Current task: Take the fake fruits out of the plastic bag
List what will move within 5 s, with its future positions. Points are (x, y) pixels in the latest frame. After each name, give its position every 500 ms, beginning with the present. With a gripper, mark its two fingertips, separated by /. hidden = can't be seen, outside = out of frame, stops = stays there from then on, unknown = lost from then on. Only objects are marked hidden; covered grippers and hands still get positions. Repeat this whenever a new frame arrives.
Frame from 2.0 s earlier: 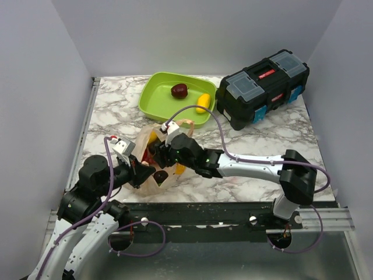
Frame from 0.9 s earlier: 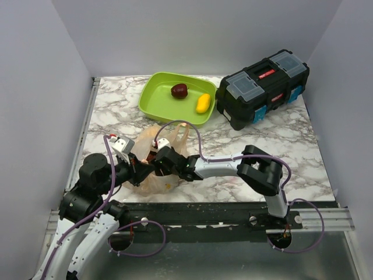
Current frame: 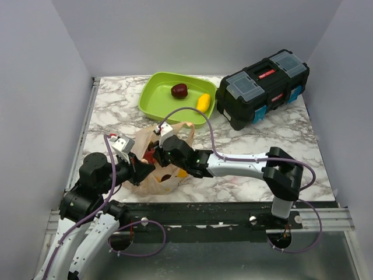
bunch of red grapes: (150, 156) (153, 156) (156, 146) (154, 129) (154, 102) hidden hidden (191, 102) stops
robot's right gripper: (153, 155)/(154, 154) (155, 154)/(155, 154) (157, 142)/(157, 142) (155, 122)/(155, 122) (160, 88)/(160, 88) (184, 82)/(184, 82) (191, 97)/(191, 97) (190, 93)/(194, 92) (192, 98)/(199, 97) (207, 123)/(216, 121) (175, 173)/(181, 166)

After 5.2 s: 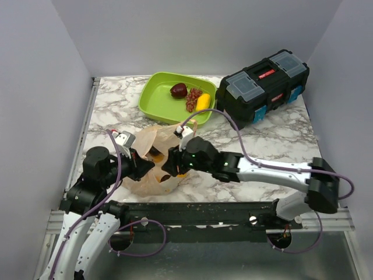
translucent plastic bag: (159, 160) (160, 162) (160, 165) (160, 168) (160, 168) (160, 168) (160, 169) (160, 169) (159, 169) (160, 172) (160, 175)
robot's left gripper: (154, 163)/(154, 163) (164, 171)/(164, 172) (164, 171)/(164, 171) (163, 173)/(163, 173) (164, 171)/(165, 171) (163, 171)/(163, 171) (162, 170)/(163, 170) (158, 167)/(159, 167) (158, 168)/(158, 168) (158, 179)/(158, 179) (156, 189)/(157, 189)
robot's right gripper: (163, 167)/(171, 162) (164, 172)/(174, 168) (159, 182)/(174, 175) (160, 184)/(175, 175) (160, 187)/(175, 174) (162, 197)/(174, 184) (164, 189)/(171, 182) (159, 174)/(163, 171) (158, 182)/(168, 171) (160, 189)/(171, 175) (159, 191)/(171, 177)

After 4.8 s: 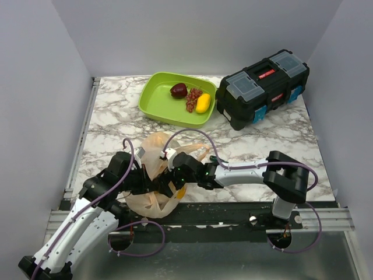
translucent plastic bag: (160, 175) (160, 176) (159, 172) (157, 168) stops
dark round fruit with green leaves: hidden hidden hidden (159, 162) (160, 142) (168, 103) (186, 83) hidden (181, 105) stops
robot's left gripper: (156, 188)/(156, 188) (156, 188)/(157, 188) (157, 181)/(157, 181) (153, 163)/(153, 163) (147, 163)/(147, 163) (144, 160)/(144, 160) (143, 160)/(144, 160) (143, 160)/(143, 160) (143, 160)/(143, 160) (143, 160)/(143, 160) (148, 162)/(148, 162)
robot's right gripper: (159, 191)/(171, 177) (155, 190)/(165, 178) (156, 185)/(162, 177) (156, 166)/(165, 158) (157, 146)/(167, 139) (165, 106)/(177, 102) (181, 83)/(192, 83) (176, 97)/(187, 96) (176, 104)/(186, 103) (176, 101)/(193, 99) (194, 99)/(213, 97)

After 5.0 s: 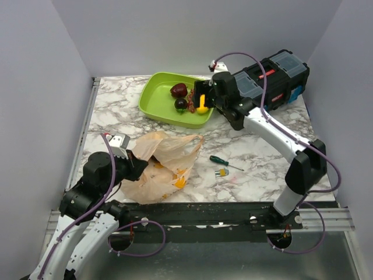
translucent plastic bag: (160, 167) (160, 170) (157, 172) (158, 170) (159, 169) (159, 168) (163, 157) (164, 155) stops
robot's left gripper: (147, 162)/(148, 162) (158, 172)/(159, 172) (156, 177)/(156, 177) (151, 173)/(152, 173) (152, 171)/(152, 172) (152, 171)/(152, 171) (151, 171)/(151, 171) (151, 174)/(151, 174) (154, 175)/(155, 175) (152, 173)/(152, 173) (151, 172)/(151, 172)
robot's right gripper: (193, 99)/(212, 96) (205, 141)/(221, 136) (185, 166)/(196, 154) (174, 155)/(183, 139) (159, 173)/(161, 170) (152, 169)/(156, 166) (160, 144)/(169, 140) (153, 137)/(168, 132) (153, 139)/(168, 133) (155, 141)/(166, 137) (159, 145)/(169, 141)

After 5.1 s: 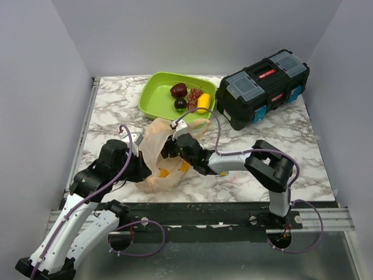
translucent plastic bag: (165, 154) (164, 155) (164, 155) (161, 153) (155, 149) (149, 146) (150, 151) (159, 158) (160, 160) stops
dark purple round fruit: hidden (173, 149) (172, 150) (174, 133) (176, 107) (176, 89) (172, 90) (169, 100) (170, 108) stops
robot's left gripper: (151, 172)/(151, 172) (151, 171)/(151, 172) (151, 171)/(151, 171) (150, 171)/(150, 171) (124, 151)/(124, 151) (99, 136)/(100, 136) (111, 142)/(111, 142) (148, 167)/(148, 167) (153, 174)/(153, 174) stops
robot's right gripper: (159, 146)/(169, 142) (161, 157)/(171, 151) (164, 155)/(172, 148) (164, 132)/(174, 125) (170, 104)/(182, 101) (171, 85)/(182, 84) (163, 91)/(173, 90) (163, 100)/(173, 99) (162, 103)/(176, 101) (177, 104)/(193, 102) (173, 136)/(188, 127)

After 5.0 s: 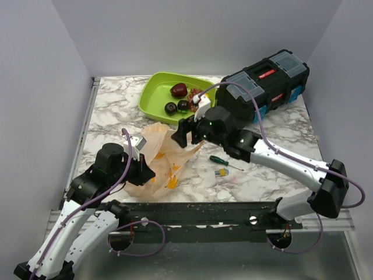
translucent plastic bag: (160, 160) (160, 160) (160, 160) (162, 159) (168, 153) (167, 154) (164, 152) stops
robot's right gripper: (173, 135)/(189, 126) (160, 160)/(169, 151) (158, 165)/(162, 161) (155, 147)/(160, 144) (168, 135)/(175, 133) (146, 143)/(160, 135) (137, 141)/(152, 133) (132, 138)/(144, 133) (137, 140)/(148, 135) (147, 149)/(158, 142) (157, 147)/(166, 139)

